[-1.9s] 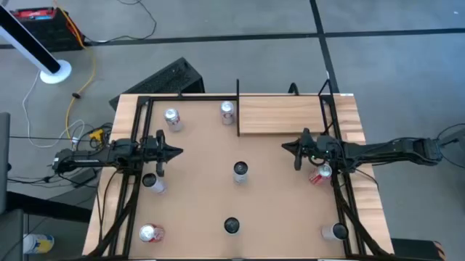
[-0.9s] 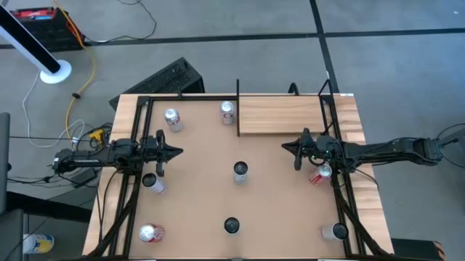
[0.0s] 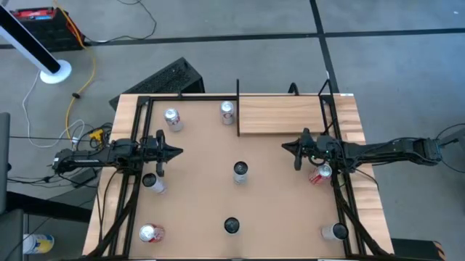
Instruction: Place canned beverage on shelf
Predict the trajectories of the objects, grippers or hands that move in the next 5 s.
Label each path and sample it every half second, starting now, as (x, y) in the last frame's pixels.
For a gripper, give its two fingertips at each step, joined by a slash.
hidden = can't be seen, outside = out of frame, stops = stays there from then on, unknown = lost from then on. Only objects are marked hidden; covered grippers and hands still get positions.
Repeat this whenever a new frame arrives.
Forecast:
silver soda can: (173, 120) (173, 120) (173, 120) (173, 120) (173, 120) (173, 120) (173, 120) (173, 121) (174, 123) (192, 133) (228, 144)
robot's left gripper: (183, 151)/(183, 151) (182, 147)/(182, 147) (179, 138)/(179, 138) (178, 124)/(178, 124) (171, 102)/(174, 104) (165, 99)/(178, 107) (169, 106)/(181, 114) (168, 113)/(179, 121) (168, 115)/(177, 122) (184, 128)/(192, 135) (224, 139)/(228, 150)

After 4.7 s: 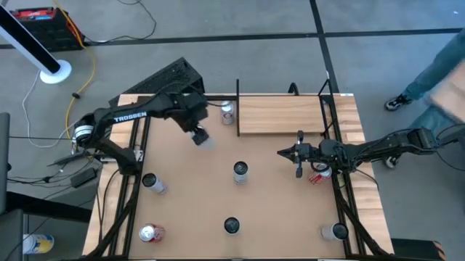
silver soda can: (203, 139) (244, 148) (250, 134) (255, 121) (255, 116) (250, 117) stops
robot's left gripper: (198, 130)/(205, 139) (240, 136)/(242, 149) (251, 112)/(253, 125) (254, 102)/(256, 114) (252, 107)/(253, 118) (249, 106)/(252, 119) (250, 105)/(253, 118) (255, 95)/(258, 109) (229, 84)/(232, 98) (189, 92)/(195, 103) (170, 99)/(171, 101)
robot's right gripper: (277, 153)/(277, 152) (277, 153)/(277, 152) (277, 153)/(277, 152) (277, 153)/(277, 152) (277, 153)/(277, 151) (277, 153)/(277, 151) (277, 153)/(277, 151) (275, 145)/(276, 144) (264, 130)/(264, 129) (248, 127)/(249, 127) (248, 121)/(248, 121)

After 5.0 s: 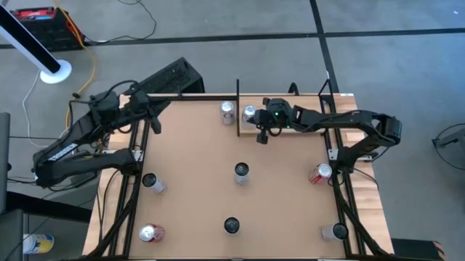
silver soda can: (248, 117) (250, 112) (250, 111) (249, 109) (250, 104) (251, 100) stops
robot's left gripper: (170, 99)/(171, 101) (170, 100)/(170, 100) (170, 101)/(170, 101) (170, 102)/(170, 102) (170, 103)/(170, 103) (171, 103)/(171, 103) (173, 104)/(173, 104) (184, 108)/(184, 108) (210, 106)/(210, 107) (218, 99)/(224, 110) (226, 97)/(232, 112)
robot's right gripper: (248, 121)/(248, 121) (250, 114)/(251, 114) (249, 113)/(249, 112) (247, 113)/(247, 113) (248, 108)/(248, 107) (249, 102)/(249, 102) (248, 103)/(248, 102) (251, 100)/(251, 99) (256, 121)/(256, 120) (266, 134)/(266, 134) (265, 136)/(265, 136)

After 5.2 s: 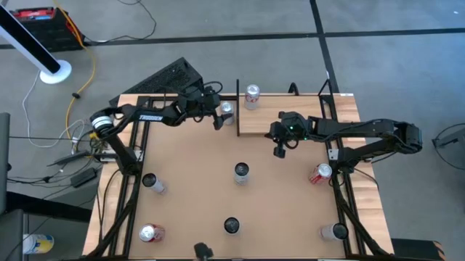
silver soda can: (227, 113) (227, 113) (227, 113) (225, 114) (219, 115) (240, 114) (256, 113) (254, 113) (252, 116) stops
robot's left gripper: (229, 98)/(234, 113) (226, 99)/(233, 112) (225, 101)/(231, 112) (224, 102)/(229, 112) (217, 104)/(221, 114) (232, 105)/(234, 117) (260, 102)/(261, 114) (257, 101)/(260, 111) (256, 101)/(259, 114) (246, 92)/(250, 106) (224, 100)/(228, 107)
robot's right gripper: (265, 136)/(265, 136) (265, 136)/(265, 136) (264, 136)/(264, 136) (264, 136)/(264, 136) (264, 136)/(264, 136) (266, 137)/(266, 136) (272, 137)/(272, 136) (274, 136)/(275, 135) (273, 136)/(274, 136) (263, 126)/(263, 126) (267, 112)/(267, 112)

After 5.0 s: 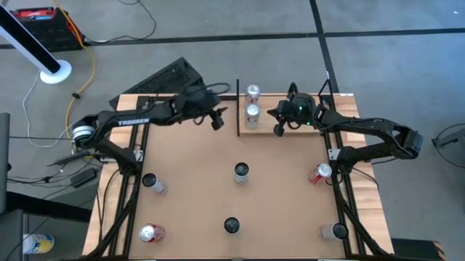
robot's left gripper: (224, 100)/(228, 107) (229, 112)/(229, 112) (240, 118)/(240, 118) (245, 120)/(245, 120) (246, 117)/(246, 117) (245, 116)/(245, 116) (245, 114)/(245, 114) (232, 108)/(232, 108) (208, 117)/(208, 117) (176, 152)/(176, 152) (189, 142)/(189, 142)
robot's right gripper: (267, 112)/(267, 112) (265, 110)/(265, 110) (261, 112)/(261, 112) (259, 115)/(260, 115) (259, 117)/(259, 116) (262, 120)/(262, 120) (264, 120)/(264, 119) (275, 137)/(275, 136) (273, 164)/(273, 163) (258, 167)/(258, 166) (279, 170)/(279, 170)

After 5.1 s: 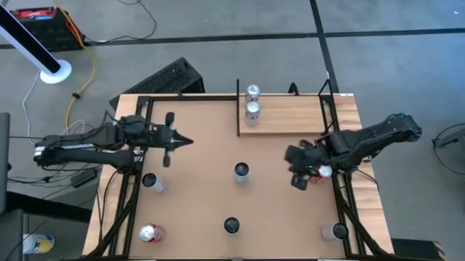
red soda can: (320, 174) (320, 174) (320, 174) (320, 174) (320, 174) hidden hidden hidden (302, 171) (293, 151) (288, 130)
robot's right gripper: (291, 170)/(291, 170) (323, 163)/(323, 162) (328, 163)/(335, 159) (325, 174)/(338, 165) (320, 174)/(333, 165) (319, 175)/(333, 165) (317, 180)/(331, 170) (316, 179)/(329, 170) (302, 175)/(311, 166) (294, 157)/(300, 145) (287, 129)/(289, 114)

